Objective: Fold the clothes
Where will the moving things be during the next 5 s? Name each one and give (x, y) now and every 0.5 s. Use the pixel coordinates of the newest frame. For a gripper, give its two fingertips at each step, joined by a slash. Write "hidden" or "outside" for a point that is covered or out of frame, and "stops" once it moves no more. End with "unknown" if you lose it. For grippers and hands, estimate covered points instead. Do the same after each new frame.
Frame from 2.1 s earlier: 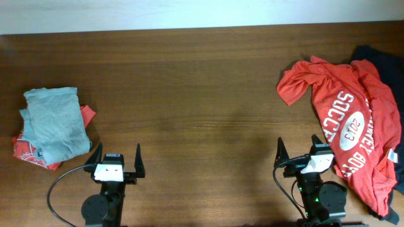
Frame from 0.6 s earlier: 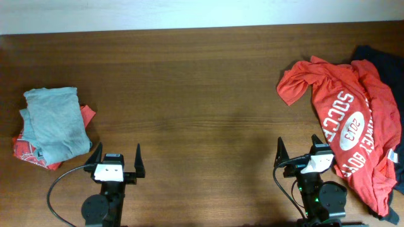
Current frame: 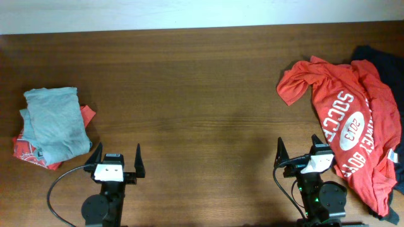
red soccer T-shirt: (352, 122) (352, 122) (352, 122) (352, 122) (352, 122) (352, 122) (352, 122) (352, 122) (352, 122) (343, 121) (310, 120)
robot's left gripper: (101, 145)/(136, 146) (101, 145)/(136, 146) (101, 145)/(136, 146) (97, 143)/(134, 144) (100, 132)/(135, 131) (104, 129)/(138, 128) (108, 126)/(141, 125) (108, 126)/(141, 125) stops
robot's right gripper: (280, 138)/(312, 136) (280, 138)/(312, 136) (277, 139)/(308, 135) (282, 136)/(316, 133) (279, 104)/(312, 104) (314, 86)/(348, 93) (379, 103)/outside (381, 115)/(402, 136) (386, 125)/(391, 130) (390, 102)/(390, 102) (221, 111)/(227, 108)

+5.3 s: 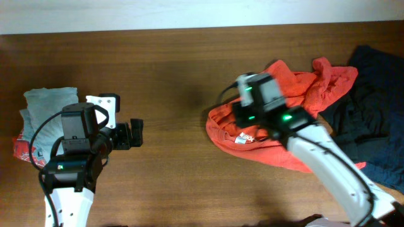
red soccer T-shirt: (287, 119) (287, 119) (287, 119) (282, 117) (247, 107) (212, 97) (195, 92) stops
robot's left gripper: (107, 122)/(141, 122) (146, 114)/(175, 119) (202, 108)/(224, 120) (208, 116)/(224, 124) (200, 111)/(200, 111) (130, 90)/(154, 87) (184, 124)/(211, 125) (204, 129)/(221, 126) (207, 131)/(213, 130) (198, 130)/(214, 127) (205, 129)/(205, 129)
robot's right gripper: (240, 107)/(255, 104) (326, 137)/(342, 146) (331, 139)/(345, 150) stops

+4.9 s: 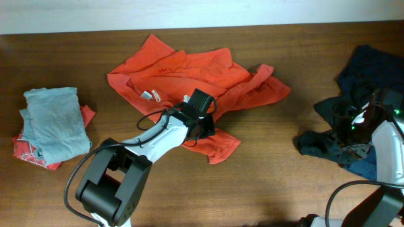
red soccer T-shirt: (194, 91) (192, 89) (180, 101) (179, 101) (179, 101) (179, 101) (181, 93) (201, 112) (203, 138) (197, 132) (198, 113)
robot's left gripper: (205, 129)/(205, 129) (186, 134)/(186, 134) (106, 144)/(106, 144) (103, 144)/(103, 144) (104, 140)/(104, 140) (104, 140)/(104, 140) (99, 123)/(99, 123) (72, 112)/(72, 112) (50, 106)/(50, 106) (102, 27)/(102, 27) (82, 50)/(82, 50)
robot's right gripper: (329, 138)/(343, 149) (329, 138)/(343, 149) (310, 127)/(324, 135) (252, 88)/(270, 88) (247, 85)/(262, 86) (246, 87)/(246, 87) (285, 80)/(286, 80) (334, 90)/(334, 90) (362, 65)/(362, 65) (313, 30)/(314, 30) (340, 48)/(341, 48)

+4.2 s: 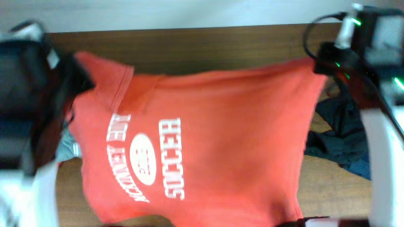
red soccer T-shirt: (196, 144) (197, 124) (198, 105) (200, 92) (204, 102) (203, 100) (201, 92) stops
robot's left gripper: (73, 65)/(73, 65) (69, 1)/(69, 1) (107, 84)/(107, 84) (119, 137)/(119, 137) (118, 151)/(118, 151) (118, 131)/(118, 131) (120, 121)/(120, 121) (113, 111)/(121, 108) (108, 126)/(131, 118) (135, 130)/(146, 125) (147, 135)/(159, 132)
robot's right gripper: (327, 50)/(328, 50) outside (320, 83)/(320, 83) (320, 129)/(320, 129) (321, 148)/(321, 148) (311, 129)/(312, 129) (306, 103)/(307, 103) (293, 102)/(298, 103) (289, 106)/(301, 108) (287, 113)/(299, 115) (287, 113)/(299, 115)

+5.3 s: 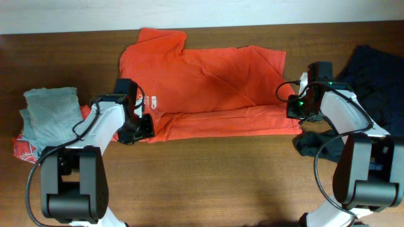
robot's left gripper: (137, 138)/(152, 134) (144, 134)/(151, 133) (148, 133)/(148, 133) (139, 96)/(149, 94) (134, 109)/(142, 108) (139, 119)/(145, 118) (138, 120)/(145, 119) (138, 122)/(145, 121) (138, 122)/(145, 122) (135, 125)/(141, 124) (134, 130)/(140, 129)
robot's right gripper: (287, 113)/(299, 115) (287, 113)/(299, 115) (287, 113)/(299, 115) (287, 113)/(299, 114) (287, 112)/(299, 114) (283, 115)/(295, 117) (280, 110)/(293, 111) (282, 96)/(295, 97) (297, 89)/(299, 90) (291, 102)/(299, 105) (287, 121)/(296, 124)

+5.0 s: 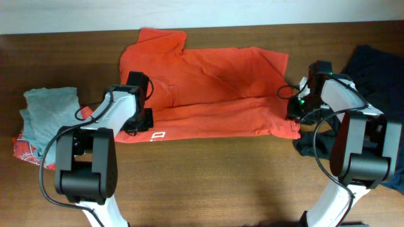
red soccer T-shirt: (201, 92) (198, 105) (197, 114) (197, 116) stops
robot's left gripper: (134, 130)/(140, 129) (129, 151)/(135, 150) (126, 160)/(131, 158) (127, 163)/(132, 162) (111, 127)/(136, 123) (104, 74)/(128, 71) (112, 84)/(132, 81) (110, 81)/(130, 79) (122, 90)/(122, 90) (119, 86)/(119, 86) (119, 86)/(119, 86)
robot's right gripper: (287, 121)/(296, 124) (294, 140)/(304, 142) (297, 152)/(308, 154) (298, 153)/(309, 155) (305, 115)/(333, 122) (304, 115)/(331, 122) (304, 115)/(331, 122) (304, 115)/(331, 122) (304, 109)/(331, 116) (286, 76)/(310, 80) (276, 74)/(296, 77)

